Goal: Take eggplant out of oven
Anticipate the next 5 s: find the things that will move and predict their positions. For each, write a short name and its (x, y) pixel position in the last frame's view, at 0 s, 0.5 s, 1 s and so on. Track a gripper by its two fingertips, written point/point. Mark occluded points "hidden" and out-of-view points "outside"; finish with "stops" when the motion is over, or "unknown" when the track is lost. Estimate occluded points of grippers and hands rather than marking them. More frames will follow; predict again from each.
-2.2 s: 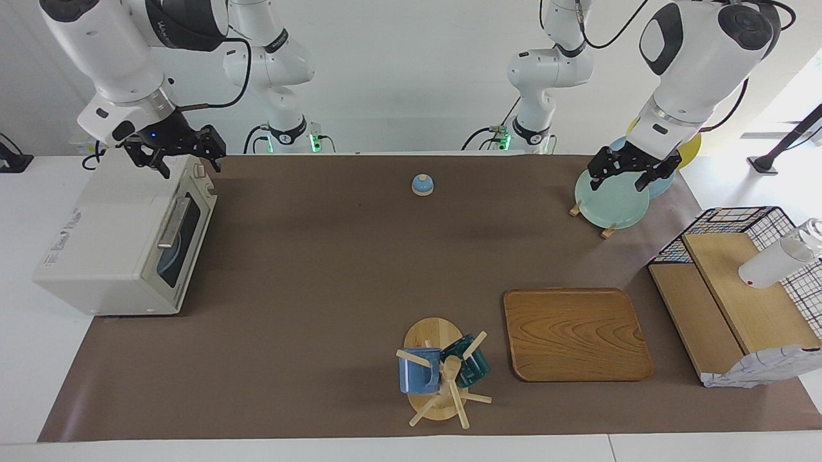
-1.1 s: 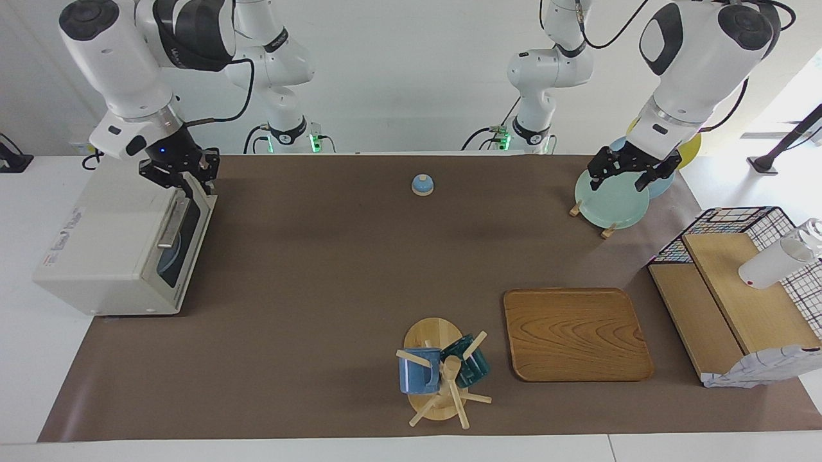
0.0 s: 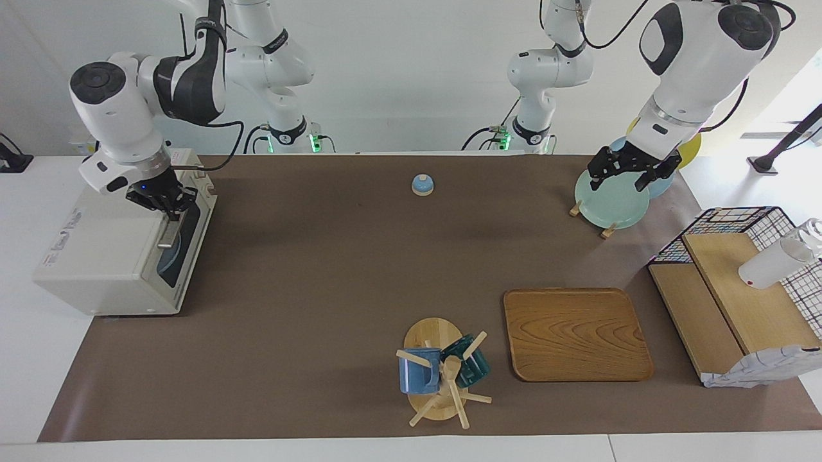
oven door with glass window: (181, 243) (185, 243) (190, 244) (211, 250) (220, 257) stops
light blue plate: (162, 252) (162, 252) (162, 252) (171, 249) (176, 251) (180, 252) (182, 252) (182, 253) (181, 253) (224, 252) (311, 250)
dark purple eggplant: hidden hidden hidden (152, 259) (158, 260) (163, 261) (164, 261) (164, 261) (170, 258) (213, 256) (300, 254)
robot's right gripper: (175, 218)/(176, 218) (177, 222)/(177, 222) (197, 226)/(197, 226) (242, 248)/(243, 248) (258, 262)/(258, 262) (261, 268)/(261, 268) (257, 264)/(270, 263) (215, 248)/(234, 249) (214, 250)/(225, 250) (246, 247)/(247, 247) (351, 237)/(352, 237)

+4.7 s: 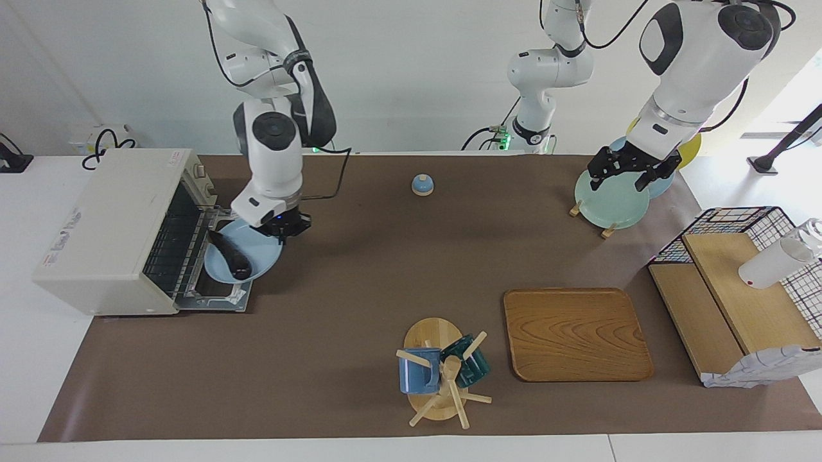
oven door with glass window: (222, 259) (222, 259) (222, 259) (222, 259) (222, 259) (222, 259) (222, 259) (222, 259) (222, 259) (217, 255) (188, 244)
light blue plate: (243, 252) (346, 249) (396, 249) (409, 250) stops
dark purple eggplant: (231, 255) (335, 253) (384, 252) (397, 252) stops
robot's left gripper: (594, 188)/(635, 188) (594, 188)/(635, 188) (594, 188)/(635, 188) (594, 188)/(635, 188) (594, 188)/(635, 188) (587, 187)/(629, 188) (508, 203)/(548, 203) (426, 241)/(462, 240) (391, 251)/(424, 251) (384, 253)/(417, 254) (386, 255)/(412, 255)
robot's right gripper: (279, 243)/(280, 243) (382, 244)/(383, 244) (428, 249)/(429, 249) (439, 249)/(445, 250) (393, 254)/(401, 255) (326, 264)/(326, 264) (289, 267)/(289, 267) (266, 272)/(266, 272) (262, 263)/(263, 263) (255, 257)/(255, 257) (193, 225)/(193, 225)

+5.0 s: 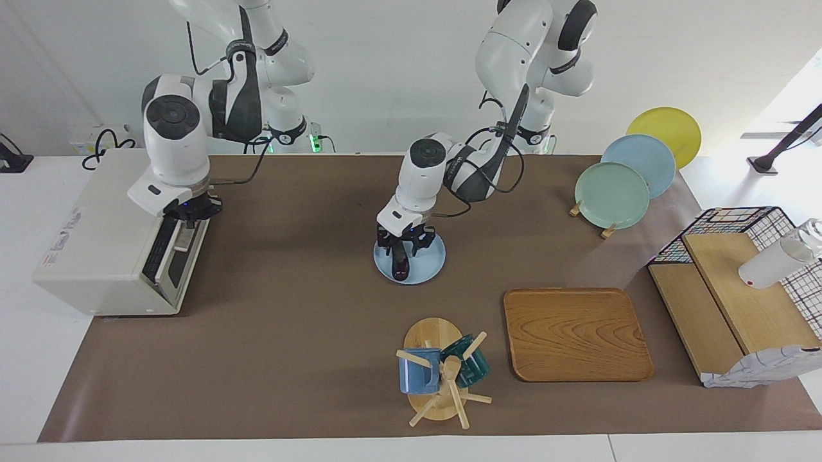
dark purple eggplant: (399, 254) (411, 259) (513, 281) (582, 308) (597, 344) (591, 346) stops
robot's left gripper: (387, 255)/(412, 255) (399, 258)/(412, 258) (491, 274)/(505, 272) (582, 310)/(597, 309) (586, 343)/(601, 342) (581, 342)/(601, 341) (575, 333)/(612, 332) (603, 270)/(645, 268) (610, 189)/(654, 186) (599, 184)/(642, 181) (592, 184)/(634, 181)
robot's right gripper: (191, 225)/(191, 225) (185, 204)/(191, 204) (182, 193)/(219, 190) (180, 189)/(225, 186) (177, 188)/(223, 185) stops

